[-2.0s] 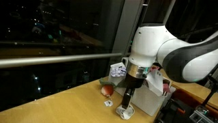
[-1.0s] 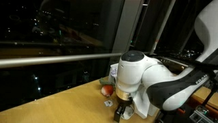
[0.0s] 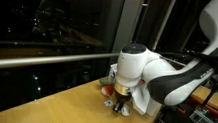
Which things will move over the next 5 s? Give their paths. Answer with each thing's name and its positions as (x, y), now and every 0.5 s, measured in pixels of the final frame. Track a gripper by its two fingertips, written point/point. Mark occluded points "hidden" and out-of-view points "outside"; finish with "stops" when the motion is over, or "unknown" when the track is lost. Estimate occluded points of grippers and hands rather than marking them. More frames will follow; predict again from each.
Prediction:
white crumpled cloth: (125, 109) (128, 81) (142, 55) (145, 66) (141, 72) (137, 78) stops
gripper: (119, 109)/(119, 109) (127, 77)/(127, 77) (143, 51)/(143, 51) (146, 60)/(144, 61) (148, 59)/(142, 63) (134, 55)/(126, 63) (118, 63)/(109, 72) (112, 71)/(105, 81) (114, 78)/(108, 88) (115, 80)/(109, 90) (114, 82)/(109, 91)

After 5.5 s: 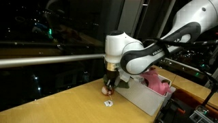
red plush radish with green leaves: (112, 86) (111, 86) (117, 74) (129, 67) (136, 63) (127, 66) (120, 68) stops
purple checkered cloth: (123, 72) (123, 72) (123, 71) (123, 71) (123, 71) (127, 72) (129, 73) stops
gripper: (113, 86)/(110, 90) (111, 87)/(111, 88) (115, 70)/(115, 71) (133, 52)/(132, 53) (143, 60)/(142, 60) (146, 63)/(145, 66) (148, 41)/(143, 46) (130, 48)/(124, 55) (124, 51)/(118, 58) (123, 47)/(117, 52) (119, 43)/(113, 47)

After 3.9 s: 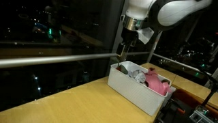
gripper: (125, 52)/(119, 58) (122, 48)/(116, 53) (120, 43)/(114, 47) (115, 51)/(108, 55) (116, 54)/(109, 58) (118, 53)/(112, 56) (118, 54)/(111, 57) (118, 57)/(112, 60) (118, 59)/(111, 63) (117, 60)/(112, 64) (115, 61)/(114, 62)

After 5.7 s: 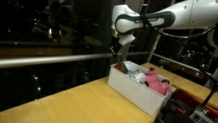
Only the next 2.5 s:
red plush radish with green leaves: (121, 66) (122, 65) (127, 69) (130, 71) (130, 72) (130, 73)
gripper: (116, 57)/(115, 57) (123, 55)/(123, 55) (132, 66)/(131, 66) (147, 74)/(143, 77) (162, 68)/(155, 72) (165, 54)/(158, 57)

